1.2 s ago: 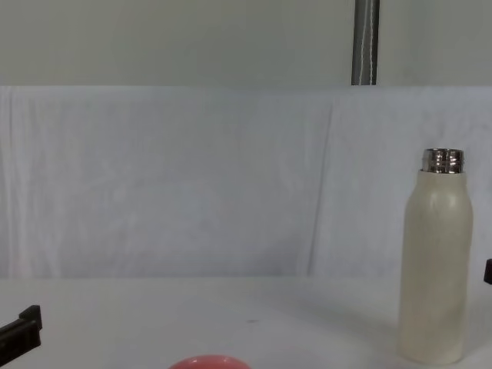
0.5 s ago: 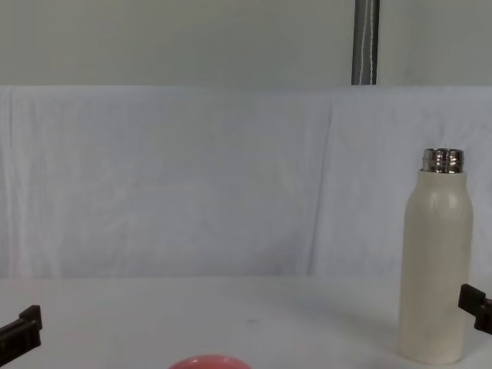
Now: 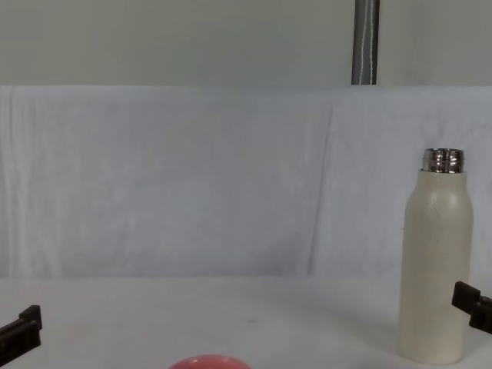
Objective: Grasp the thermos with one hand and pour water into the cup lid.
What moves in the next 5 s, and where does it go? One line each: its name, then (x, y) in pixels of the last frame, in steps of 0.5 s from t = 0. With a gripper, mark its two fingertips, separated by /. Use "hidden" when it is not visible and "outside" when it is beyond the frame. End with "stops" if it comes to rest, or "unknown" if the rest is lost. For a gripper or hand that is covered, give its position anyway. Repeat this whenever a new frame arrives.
robot's right gripper: (454, 282)/outside (455, 292)/outside (457, 286)/outside stops

